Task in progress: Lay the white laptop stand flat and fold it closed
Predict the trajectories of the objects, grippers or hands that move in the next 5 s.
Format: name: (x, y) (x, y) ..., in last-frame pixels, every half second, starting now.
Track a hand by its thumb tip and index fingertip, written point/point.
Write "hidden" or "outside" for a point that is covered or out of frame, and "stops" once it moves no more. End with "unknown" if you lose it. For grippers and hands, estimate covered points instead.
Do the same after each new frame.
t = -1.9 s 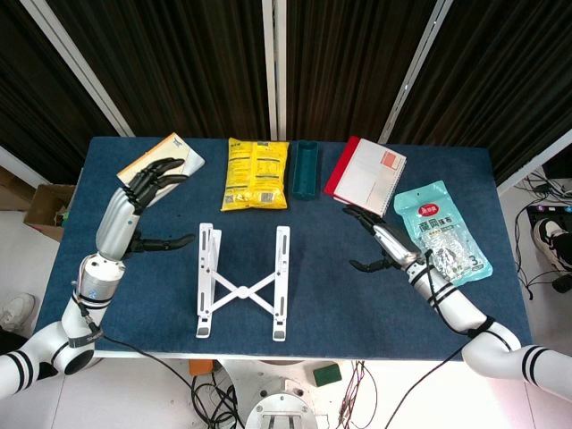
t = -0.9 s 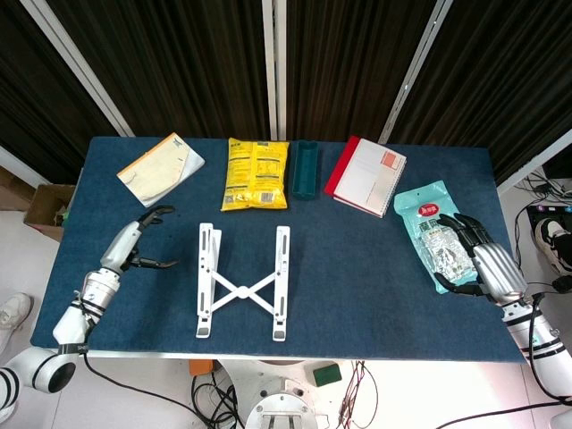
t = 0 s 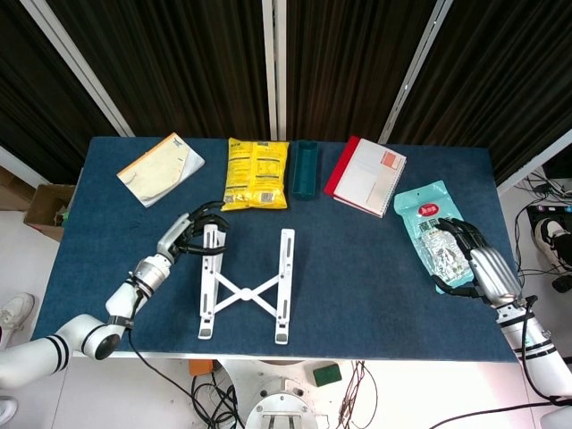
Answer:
left robot hand: (225, 248)/(228, 225) (207, 269)/(214, 246) (191, 305)/(199, 278) (188, 313)/(197, 285) (185, 307)/(194, 280) (171, 298)/(174, 268) (157, 304)/(162, 250) (146, 296)/(177, 259) (173, 301)/(201, 268) (189, 312)/(208, 280) (188, 318)/(201, 285)
right robot hand: (432, 276)/(434, 226) (412, 279)/(408, 228) (359, 288)/(340, 249) (316, 317)/(289, 291) (306, 321)/(286, 296) (302, 323)/(286, 300) (300, 326)/(283, 305) (301, 325)/(280, 305) (302, 323)/(282, 303) (303, 322)/(285, 301) (305, 322)/(286, 301)

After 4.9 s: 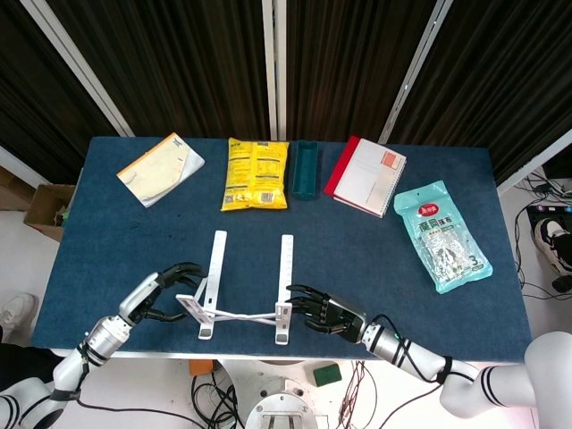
left robot hand: (186, 315)/(200, 286) (194, 326)/(204, 283) (197, 315)/(205, 283) (195, 312)/(201, 285) (195, 312)/(202, 287) (195, 313)/(203, 289) (196, 313)/(204, 289) (197, 312)/(205, 289) (198, 311)/(206, 288) stops
right robot hand: (305, 322)/(286, 301) (305, 322)/(286, 301) (306, 320)/(288, 300) (305, 320)/(288, 299) (304, 325)/(288, 301) (302, 327)/(290, 304) (298, 321)/(290, 296) (290, 324)/(285, 299) (292, 322)/(289, 296) stops

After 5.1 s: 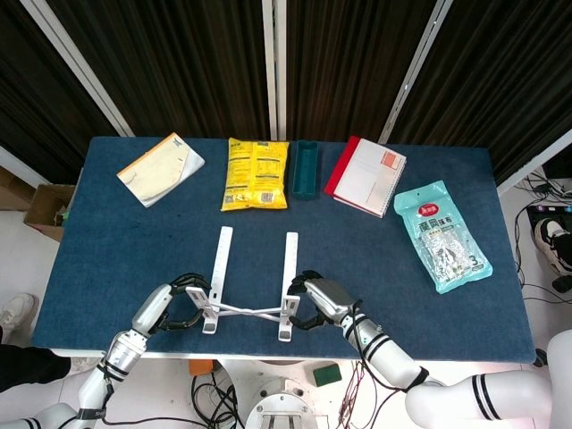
white laptop stand: (248, 291) (249, 286) (252, 279) (252, 279) (252, 279) (252, 279) (252, 279) (252, 279) (251, 279) (249, 277) (248, 274)
left robot hand: (202, 310)/(210, 287) (194, 302)/(201, 262) (170, 291)/(177, 264) (161, 278)/(168, 242) (173, 264)/(185, 214) (188, 258)/(199, 208) (193, 255)/(206, 211) (199, 254)/(211, 212) (201, 254)/(212, 212) (206, 255)/(218, 215) (211, 258)/(226, 219)
right robot hand: (290, 318)/(289, 294) (291, 307)/(286, 261) (312, 269)/(320, 215) (319, 284)/(304, 233) (320, 291)/(305, 263) (311, 289)/(297, 270) (310, 287)/(295, 268) (305, 288)/(289, 270) (300, 290)/(283, 273) (295, 292)/(277, 274) (290, 293)/(273, 275)

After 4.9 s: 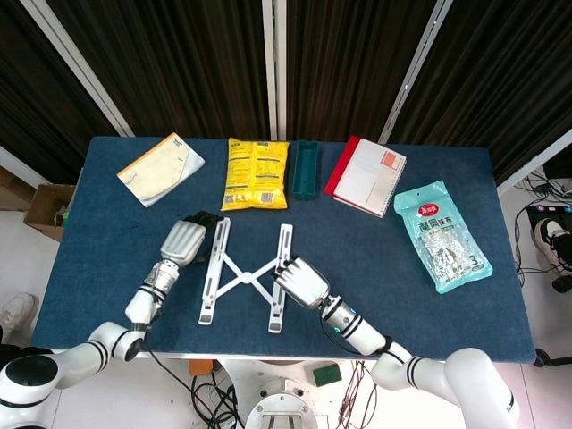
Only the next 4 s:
white laptop stand: (248, 274) (250, 274) (252, 278) (254, 281) (255, 282) (254, 282) (254, 280) (256, 278) (260, 277)
left robot hand: (209, 257)/(224, 218) (219, 260)/(235, 223) (229, 266)/(247, 228) (235, 267)/(248, 227) (198, 257)/(200, 205) (170, 255)/(165, 200) (164, 255)/(155, 200) (159, 254)/(150, 199) (150, 250)/(140, 196)
right robot hand: (290, 292)/(273, 274) (286, 294)/(269, 276) (279, 296)/(262, 278) (277, 299)/(259, 282) (267, 299)/(239, 282) (259, 301)/(222, 282) (257, 299)/(223, 281) (258, 295)/(228, 276) (263, 290)/(229, 266)

